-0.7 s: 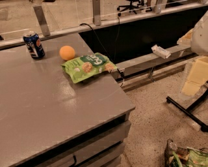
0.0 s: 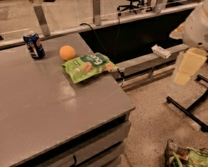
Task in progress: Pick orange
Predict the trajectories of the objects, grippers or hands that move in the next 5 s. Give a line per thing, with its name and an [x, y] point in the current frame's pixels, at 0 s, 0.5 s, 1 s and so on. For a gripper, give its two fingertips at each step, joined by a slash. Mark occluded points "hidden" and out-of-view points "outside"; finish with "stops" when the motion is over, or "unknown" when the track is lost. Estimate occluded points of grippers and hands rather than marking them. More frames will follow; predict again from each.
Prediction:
robot gripper: [175, 87]/[170, 36] [151, 66]/[147, 21] [128, 44]/[124, 6] [107, 36]/[108, 3] [87, 28]/[91, 0] [80, 32]/[85, 8] [71, 38]/[78, 20] [65, 46]/[72, 29] [61, 56]/[69, 38] [61, 63]/[69, 45] [61, 64]/[67, 48]

